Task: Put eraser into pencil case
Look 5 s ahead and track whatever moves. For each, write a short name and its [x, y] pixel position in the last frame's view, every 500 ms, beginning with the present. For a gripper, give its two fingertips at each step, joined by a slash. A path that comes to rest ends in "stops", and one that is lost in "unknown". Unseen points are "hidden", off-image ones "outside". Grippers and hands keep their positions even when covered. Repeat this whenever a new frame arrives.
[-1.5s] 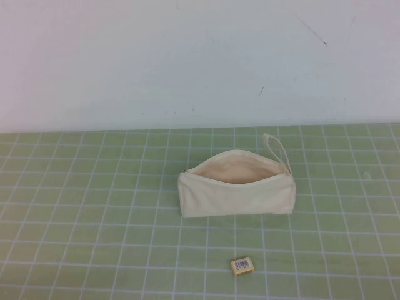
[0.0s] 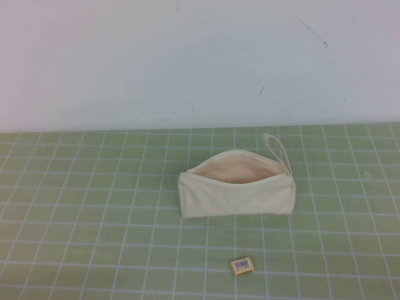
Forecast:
small yellow eraser: [242, 267] [242, 267] [242, 267] [242, 267] [242, 267] [242, 267] [242, 267] [243, 262] [247, 212] [249, 147] hidden
robot's right gripper: outside outside outside outside [325, 254]/[325, 254] [236, 241]/[264, 233] [222, 250]/[251, 241] [231, 255]/[251, 248] [230, 197]/[249, 191] [234, 149]/[252, 144] [224, 159]/[246, 153]

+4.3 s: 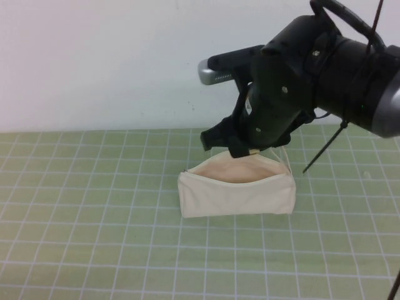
robot's right gripper: [232, 138]/[252, 133] [224, 161]/[245, 156] [246, 120]/[249, 119] [368, 149]/[368, 149] outside outside outside outside outside outside outside

